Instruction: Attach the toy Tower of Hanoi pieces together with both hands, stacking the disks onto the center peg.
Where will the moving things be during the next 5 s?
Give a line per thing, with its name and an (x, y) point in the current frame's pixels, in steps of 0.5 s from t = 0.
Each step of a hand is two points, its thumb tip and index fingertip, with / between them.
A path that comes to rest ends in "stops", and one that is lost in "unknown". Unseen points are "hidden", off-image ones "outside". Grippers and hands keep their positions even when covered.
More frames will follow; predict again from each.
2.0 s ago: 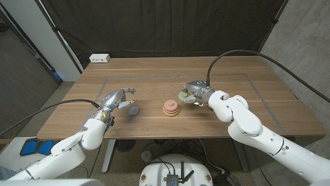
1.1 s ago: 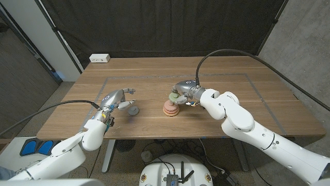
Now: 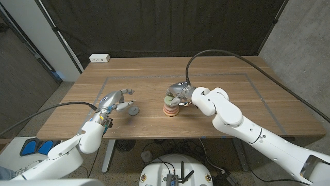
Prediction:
right hand: (171, 105)/(167, 95) (171, 106)/(167, 96) (172, 107)/(168, 97) (172, 108)/(168, 97) (172, 108)/(168, 97) (173, 109)/(169, 98) (173, 109)/(170, 97) (175, 107)/(172, 95) (181, 105)/(178, 92) (189, 103)/(188, 89) (197, 101)/(197, 87)

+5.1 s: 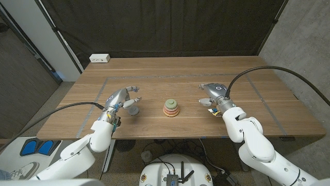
left hand: (141, 98)/(139, 89) (141, 98)/(138, 88) (140, 99)/(137, 89) (139, 101)/(137, 90) (136, 103)/(137, 91) (133, 105)/(136, 92) (131, 107)/(135, 93) (130, 108)/(134, 96) (130, 112)/(135, 99) (131, 115)/(136, 102) (133, 116)/(137, 104)
right hand: (199, 101)/(199, 86) (203, 100)/(204, 86) (207, 102)/(208, 88) (210, 105)/(211, 91) (210, 106)/(212, 92) (209, 106)/(211, 92) (209, 104)/(210, 91) (208, 103)/(210, 90) stops

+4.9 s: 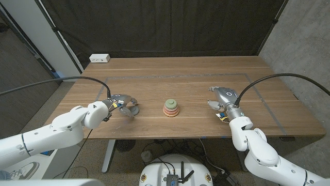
gray-blue disk: (134, 111) (134, 111) (134, 111) (134, 111) (133, 111) (133, 111) (133, 110) (133, 107) (133, 104) (133, 102) (136, 100)
left hand: (133, 116)/(137, 103) (134, 117)/(137, 104) (134, 117)/(137, 105) (134, 116)/(137, 106) (135, 117)/(136, 106) (134, 117)/(136, 107) (134, 115)/(136, 105) (134, 113)/(136, 102) (133, 110)/(137, 100) (133, 108)/(138, 98) (135, 105)/(140, 96)

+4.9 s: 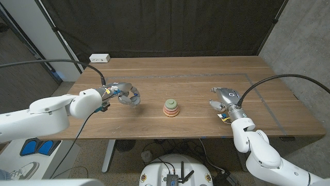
gray-blue disk: (135, 100) (139, 98) (145, 97) (151, 96) (157, 96) (162, 96) (167, 97) (170, 98) (171, 100) stops
left hand: (134, 106)/(139, 96) (138, 104)/(143, 94) (144, 103)/(149, 93) (149, 102)/(155, 92) (155, 101)/(161, 92) (161, 102)/(167, 92) (165, 102)/(171, 93) (167, 103)/(174, 94) (168, 104)/(176, 96) stops
right hand: (209, 102)/(211, 90) (210, 101)/(212, 90) (211, 102)/(213, 90) (212, 102)/(214, 91) (213, 103)/(215, 92) (214, 103)/(217, 92) (215, 103)/(218, 92) stops

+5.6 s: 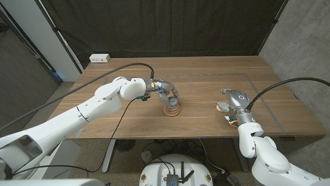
left hand: (169, 104)/(178, 97) (168, 104)/(177, 96) (167, 103)/(176, 95) (163, 104)/(170, 94) (157, 102)/(162, 91) (151, 102)/(154, 90) (147, 102)/(148, 90) (143, 101)/(144, 91) (140, 101)/(140, 91) stops

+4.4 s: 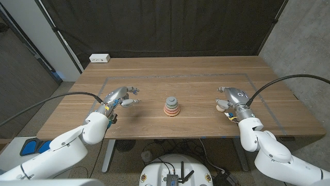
right hand: (216, 100)/(218, 89) (217, 101)/(218, 90) (219, 104)/(221, 92) (220, 106)/(223, 94) (219, 107)/(222, 96) (219, 110)/(223, 99) (219, 111)/(222, 100) stops

